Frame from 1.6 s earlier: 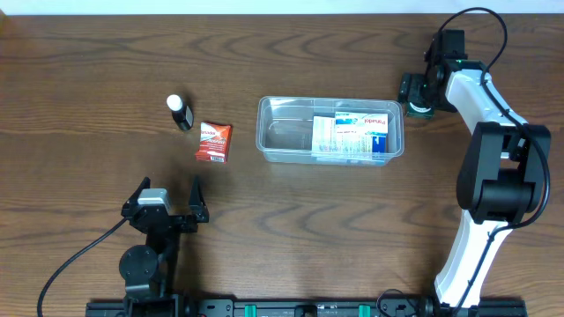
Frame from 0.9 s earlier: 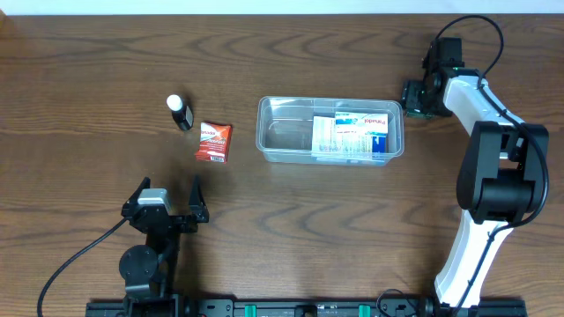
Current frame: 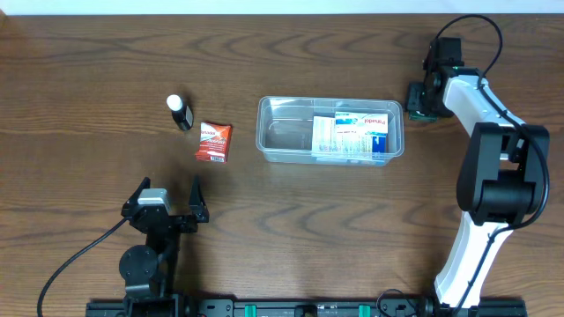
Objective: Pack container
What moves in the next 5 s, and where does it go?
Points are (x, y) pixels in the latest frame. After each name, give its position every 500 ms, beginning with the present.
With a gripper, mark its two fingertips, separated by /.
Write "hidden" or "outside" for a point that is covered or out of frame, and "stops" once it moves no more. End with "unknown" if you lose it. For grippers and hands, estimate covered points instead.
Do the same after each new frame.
small green Zam-Buk box: (422, 107) (424, 104) (420, 105) (394, 120) (368, 136) (372, 142) (371, 145) stops
robot's right gripper: (412, 105)/(435, 108) (426, 87)/(452, 91) (393, 100)/(420, 103) (348, 119)/(374, 119) (350, 132)/(376, 132) (355, 140)/(382, 140) (356, 144)/(382, 144) (354, 143)/(389, 143) (353, 136)/(391, 135) (397, 111)/(429, 115) (438, 106)/(483, 119)

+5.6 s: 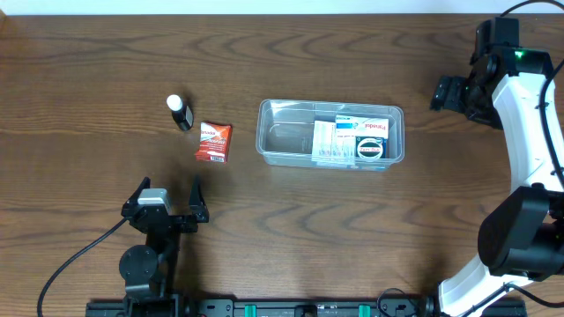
robot's left gripper: (149, 180)/(194, 178) (152, 178)/(198, 178) (137, 137)/(187, 134) (152, 115)/(195, 111) (151, 91)/(194, 87) (152, 101)/(192, 97) (159, 102)/(188, 99) (166, 104)/(185, 103) (169, 102)/(181, 101) (165, 97)/(175, 96) (166, 76)/(178, 76)

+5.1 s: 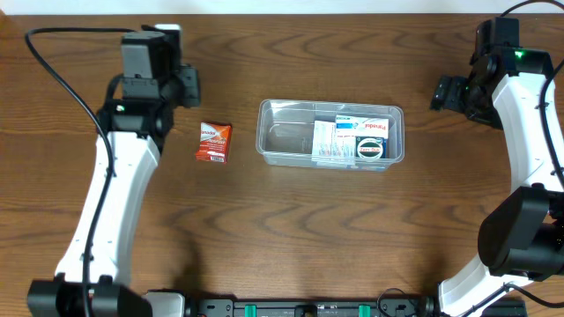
robot's left gripper: (175, 73)/(188, 73) (237, 82)/(249, 84) (274, 98)/(285, 101) (273, 97)/(283, 99) (272, 104)/(282, 105) (269, 105)/(279, 106) (266, 104)/(276, 104) (264, 108)/(273, 109) (263, 111)/(273, 111) stops

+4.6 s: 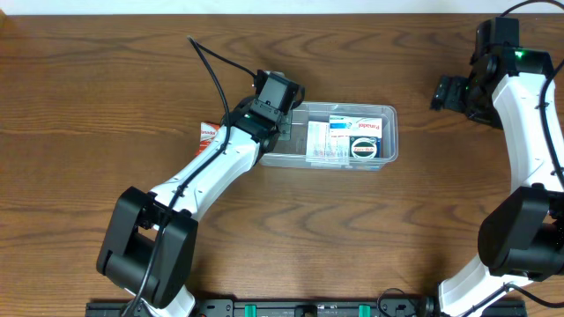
robot's left gripper: (262, 115)/(271, 116) (263, 113)/(272, 114) (262, 114)/(272, 115) (262, 114)/(272, 115) (262, 114)/(272, 115) (257, 113)/(276, 114) (260, 113)/(272, 114) (256, 111)/(266, 112) (254, 108)/(267, 109) (230, 95)/(261, 94) (155, 120)/(188, 111)

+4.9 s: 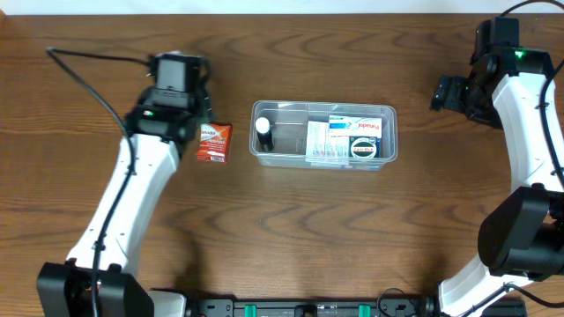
red medicine packet: (213, 142) (213, 142) (213, 142) (213, 142) (213, 142) (213, 142) (213, 142) (214, 142) (214, 142) (209, 134) (208, 101)
robot's left gripper: (156, 111)/(192, 102) (177, 118)/(190, 114) (173, 129)/(204, 124) (185, 143)/(221, 143) (196, 140)/(231, 142) (198, 140)/(233, 143) (195, 143)/(231, 146) (197, 141)/(230, 144) (203, 146)/(226, 148) (195, 144)/(219, 145) (190, 108)/(219, 106)

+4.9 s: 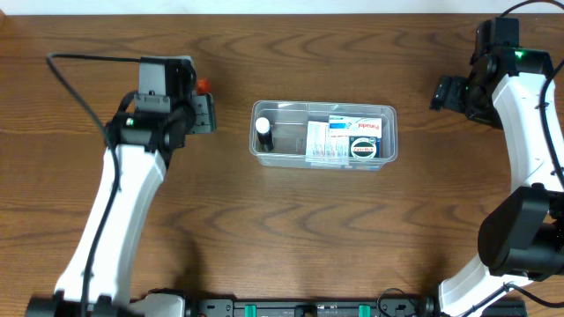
red medicine packet: (195, 101) (259, 100) hidden hidden hidden (292, 147) (291, 148) (291, 149) stops
robot's left gripper: (181, 110)/(210, 107) (245, 106)/(274, 107) (281, 121)/(308, 125) (279, 130)/(305, 134) (274, 129)/(307, 134) (274, 130)/(306, 135) (288, 134)/(289, 134) (288, 143)/(289, 143) stops

